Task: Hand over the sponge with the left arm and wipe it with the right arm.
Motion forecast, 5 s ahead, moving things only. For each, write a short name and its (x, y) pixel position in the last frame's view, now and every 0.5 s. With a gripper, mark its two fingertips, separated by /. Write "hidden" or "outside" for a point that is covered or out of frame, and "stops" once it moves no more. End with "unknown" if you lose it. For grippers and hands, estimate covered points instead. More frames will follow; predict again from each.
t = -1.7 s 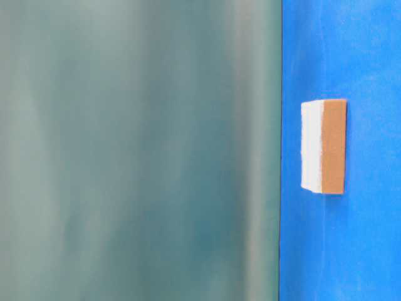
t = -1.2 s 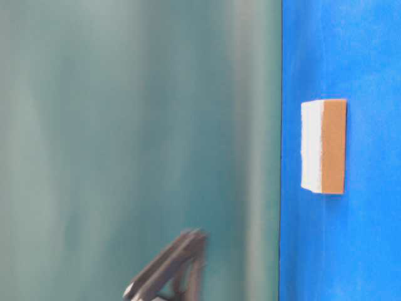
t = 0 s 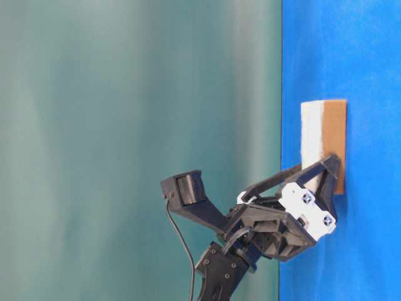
orange and white sponge: (324, 147) (316, 153) (255, 161) (240, 169) (240, 171) (243, 172) (251, 175) (257, 176) (258, 164) (259, 153) (265, 142)
left gripper: (338, 159)/(311, 162) (324, 168)/(314, 169) (264, 183)/(258, 182) (251, 194)/(245, 193) (251, 196)/(245, 194) (250, 195)/(244, 193) (249, 193)/(243, 192) (248, 192)/(242, 191) outside outside outside
right gripper: outside outside outside outside outside (191, 132)/(187, 130) (223, 152)/(218, 149) (249, 167)/(243, 164) (250, 155)/(245, 152) (252, 142)/(246, 139) (258, 132)/(253, 129)

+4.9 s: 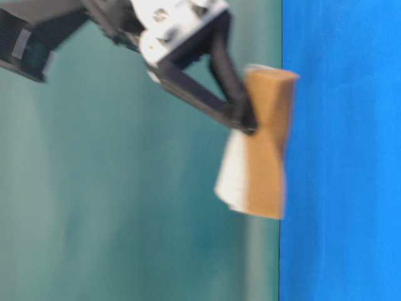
orange and white sponge: (260, 143) (285, 137) (311, 132) (332, 128) (385, 137) (400, 142) (351, 129) (346, 133) (357, 137) (367, 139) (378, 142)
right gripper: (253, 132)/(247, 129) (280, 129)/(274, 127) (306, 127)/(301, 124) (330, 125)/(324, 123) (388, 126)/(384, 124) (400, 133)/(400, 130) (347, 124)/(343, 122) (347, 128)/(341, 125) (357, 132)/(350, 129) (364, 135)/(357, 132) (372, 138)/(365, 135)

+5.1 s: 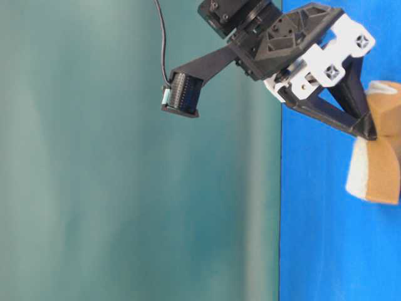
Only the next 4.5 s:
orange and white sponge: (380, 142) (378, 142) (380, 148) (372, 148) (377, 150) (381, 151) stops
right gripper: (373, 139)/(367, 136) (372, 139)/(365, 136) (382, 144)/(363, 142) (373, 145)/(343, 141) (285, 125)/(265, 126) (209, 100)/(200, 106) (181, 70)/(175, 77) (170, 50)/(165, 55) outside outside

